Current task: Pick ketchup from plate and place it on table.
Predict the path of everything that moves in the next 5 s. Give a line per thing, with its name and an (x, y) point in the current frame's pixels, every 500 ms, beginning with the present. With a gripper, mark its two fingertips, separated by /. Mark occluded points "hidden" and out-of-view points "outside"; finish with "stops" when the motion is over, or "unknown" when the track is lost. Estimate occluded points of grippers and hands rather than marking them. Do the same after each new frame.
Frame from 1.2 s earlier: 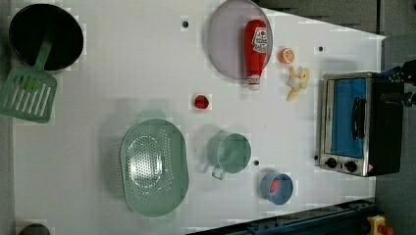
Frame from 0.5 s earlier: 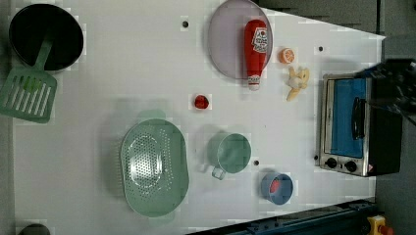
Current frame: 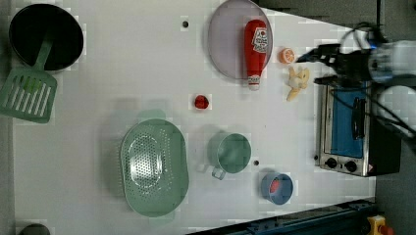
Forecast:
red ketchup bottle: (255, 51) (255, 51) (256, 51) (256, 50) (256, 50) (260, 49) (283, 60) (309, 81) (318, 105) (289, 125) (274, 124)
black robot gripper: (296, 62)/(314, 81) (264, 56)/(283, 67) (251, 56)/(270, 63) (248, 51)/(266, 58) (242, 47)/(258, 53) (246, 48)/(259, 52) (269, 58)/(280, 62) (294, 78)/(305, 81) (302, 102)/(313, 103) (280, 120)/(294, 122) (290, 111)/(306, 122)

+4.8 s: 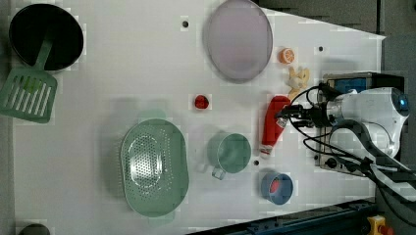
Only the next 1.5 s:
black robot gripper: (274, 116)/(291, 124) (314, 104)/(328, 120) (354, 91)/(366, 116) (376, 84)/(387, 114)

